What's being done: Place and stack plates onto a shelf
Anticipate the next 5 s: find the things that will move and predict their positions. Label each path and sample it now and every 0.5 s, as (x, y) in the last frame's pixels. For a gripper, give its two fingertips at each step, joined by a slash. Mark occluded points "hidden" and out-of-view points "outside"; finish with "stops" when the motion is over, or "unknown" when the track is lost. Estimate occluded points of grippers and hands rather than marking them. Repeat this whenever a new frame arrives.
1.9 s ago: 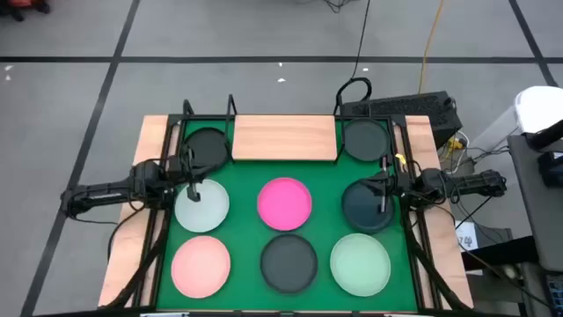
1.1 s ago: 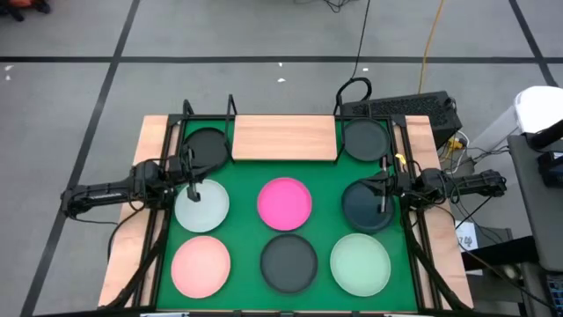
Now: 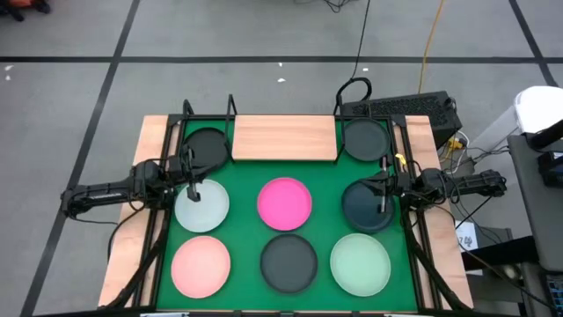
robot's right gripper: (357, 182)/(357, 182) (357, 182)/(357, 182) (357, 182)/(357, 182) (357, 182)/(357, 182) (357, 182)/(357, 182) (359, 181)/(359, 181) (359, 180)/(359, 180) (351, 181)/(351, 181) (344, 182)/(344, 182) (334, 184)/(334, 184) (320, 198)/(320, 197)

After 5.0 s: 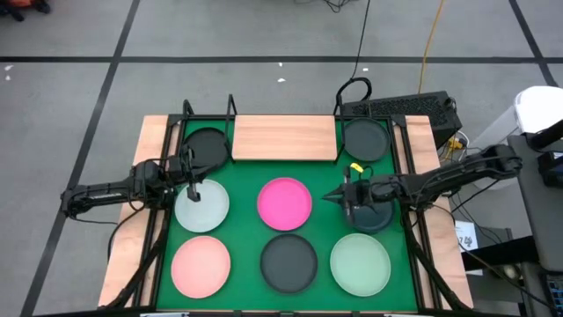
magenta plate: (284, 203) (284, 203) (284, 203) (284, 203) (286, 201) (294, 193) (299, 178) (301, 162) (304, 145) (304, 141) (309, 129)
robot's right gripper: (320, 198)/(320, 197) (313, 211)/(312, 205) (307, 218)/(305, 210) (309, 216)/(307, 209) (306, 215)/(304, 209) (305, 212)/(305, 212) (299, 213)/(299, 213) (300, 196)/(300, 196) (301, 170)/(301, 170) (301, 166)/(301, 166) (304, 153)/(304, 153)

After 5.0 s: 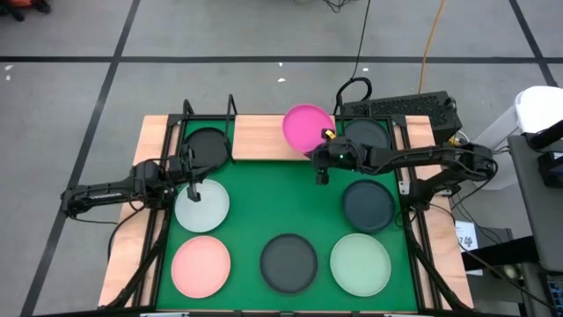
robot's left gripper: (218, 166)/(218, 166) (218, 166)/(218, 166) (218, 166)/(218, 166) (218, 166)/(218, 166) (218, 166)/(218, 166) (218, 166)/(218, 166) (218, 166)/(218, 166) (217, 165)/(217, 165) (207, 157)/(207, 157) (217, 148)/(217, 149) (214, 162)/(217, 168)
robot's right gripper: (304, 153)/(304, 153) (303, 153)/(303, 153) (303, 153)/(303, 153) (302, 154)/(302, 154) (302, 156)/(302, 153) (299, 159)/(300, 155) (304, 186)/(304, 182) (321, 196)/(321, 191) (333, 191)/(333, 186) stops

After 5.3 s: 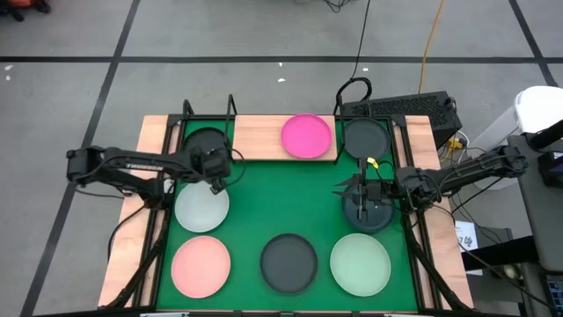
black plate: (205, 150) (206, 149) (202, 135) (199, 121) (195, 107) (259, 98) (299, 118) (310, 132) stops
robot's left gripper: (212, 165)/(216, 171) (209, 167)/(213, 172) (210, 168)/(211, 169) (207, 159)/(208, 159) (213, 127)/(214, 127) (270, 119)/(271, 120) (297, 144)/(296, 145) (304, 150)/(304, 152) (303, 148)/(302, 153) (301, 143)/(300, 152) (295, 128)/(297, 139)
robot's right gripper: (333, 191)/(333, 186) (333, 191)/(333, 186) (333, 191)/(333, 186) (333, 191)/(333, 186) (333, 189)/(333, 185) (344, 175)/(346, 170) (350, 176)/(351, 171) stops

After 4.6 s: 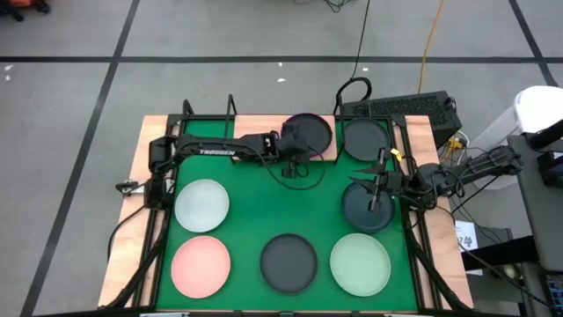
dark gray plate: (366, 140) (366, 140) (366, 140) (366, 140) (366, 140) (366, 140) (366, 140) (366, 140) (367, 141) (369, 130) (357, 116)
robot's left gripper: (302, 142)/(301, 151) (290, 126)/(293, 137) (258, 144)/(263, 155) (236, 152)/(240, 163) (233, 158)/(238, 168) stops
robot's right gripper: (350, 176)/(351, 171) (349, 177)/(350, 172) (349, 178)/(350, 173) (348, 170)/(349, 165) (344, 181)/(345, 177) (355, 173)/(357, 169) (360, 161)/(362, 158) (357, 161)/(359, 158) (358, 158)/(358, 158) (358, 147)/(358, 147) (345, 137)/(346, 137)

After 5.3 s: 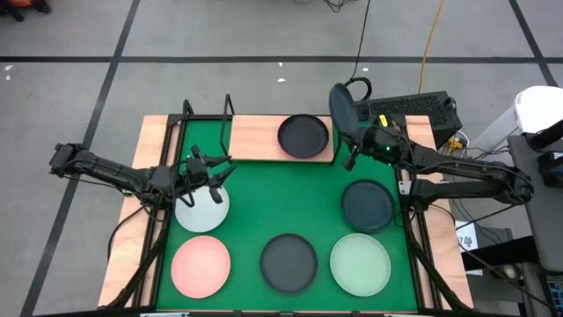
dark gray plate: (344, 110) (321, 107) (307, 116) (305, 129) (307, 130) stops
robot's left gripper: (233, 157)/(237, 166) (233, 157)/(237, 166) (233, 157)/(237, 166) (233, 157)/(237, 166) (233, 157)/(237, 166) (233, 157)/(237, 166) (233, 157)/(237, 166) (236, 161)/(239, 171) (239, 167)/(242, 177) (261, 205)/(262, 215) (271, 224)/(273, 232)
robot's right gripper: (339, 133)/(339, 133) (325, 127)/(325, 127) (300, 144)/(300, 144) (302, 151)/(302, 151) (306, 153)/(306, 152) (306, 149)/(307, 145) (302, 158)/(304, 150) (314, 185)/(313, 176) (328, 195)/(327, 185) (332, 194)/(331, 185) (334, 194)/(333, 184)

